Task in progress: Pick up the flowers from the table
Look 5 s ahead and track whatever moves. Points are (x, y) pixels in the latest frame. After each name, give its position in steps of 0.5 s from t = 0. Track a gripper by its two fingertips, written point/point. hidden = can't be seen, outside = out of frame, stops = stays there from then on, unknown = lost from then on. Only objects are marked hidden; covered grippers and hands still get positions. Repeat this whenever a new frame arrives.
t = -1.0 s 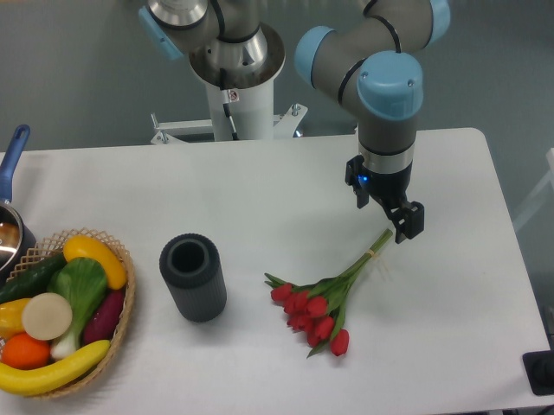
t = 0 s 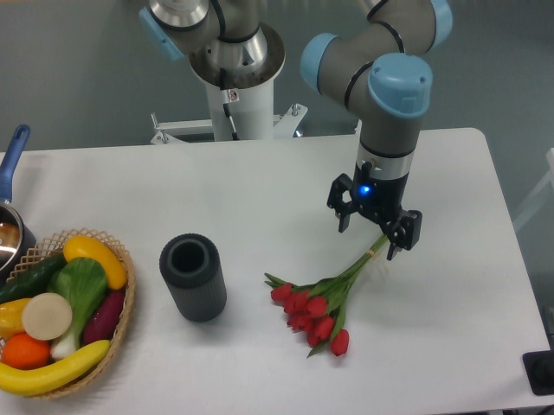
black two-finger gripper: (342, 230)/(390, 259) (331, 251)/(378, 278) (323, 263)/(367, 289) (317, 264)/(359, 292) (317, 271)/(358, 299) (313, 275)/(353, 302) (317, 278)/(348, 300) (322, 281)/(344, 297) (326, 284)/(341, 295) (326, 284)/(341, 295) (324, 279)/(339, 291)

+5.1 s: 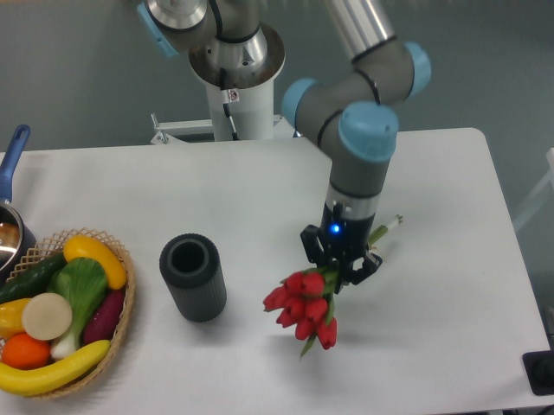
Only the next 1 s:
bouquet of red tulips: (322, 288) (316, 254) (323, 219)
black two-finger gripper: (324, 278)/(338, 290) (328, 240)/(344, 251) (340, 207)/(357, 218)

